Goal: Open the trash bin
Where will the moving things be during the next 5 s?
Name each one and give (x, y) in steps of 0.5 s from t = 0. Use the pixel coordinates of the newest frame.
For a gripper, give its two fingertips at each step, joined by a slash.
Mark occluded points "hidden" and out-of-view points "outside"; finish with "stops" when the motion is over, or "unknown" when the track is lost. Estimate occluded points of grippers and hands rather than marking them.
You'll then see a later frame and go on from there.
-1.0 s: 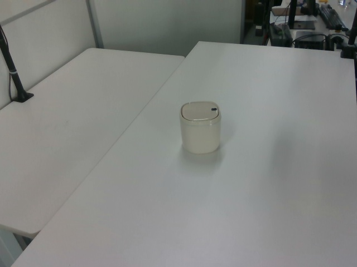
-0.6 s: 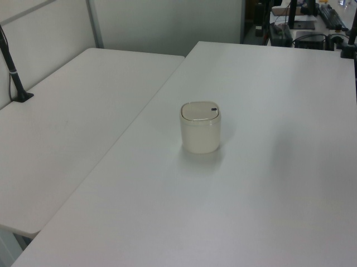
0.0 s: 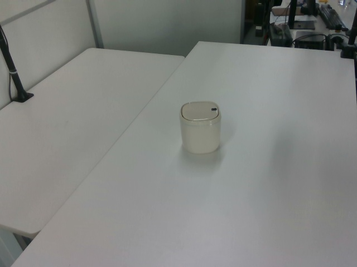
gripper: (267, 24)/(260, 36) (266, 27)/(261, 37) (265, 36)/(265, 37) (260, 46)/(260, 46) (234, 75)/(234, 75) (216, 96)/(216, 96) (208, 109)/(208, 109) (207, 108)/(207, 108) (231, 70)/(231, 70) (262, 39)/(262, 39) (268, 31)/(268, 31)

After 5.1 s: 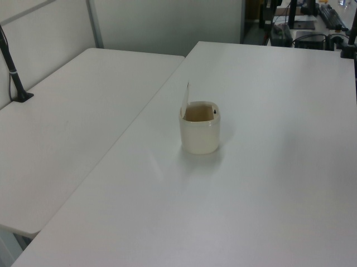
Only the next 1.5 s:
gripper: (269, 31)/(269, 31) (269, 31)/(269, 31) (271, 27)/(268, 33) (274, 21)/(269, 32)

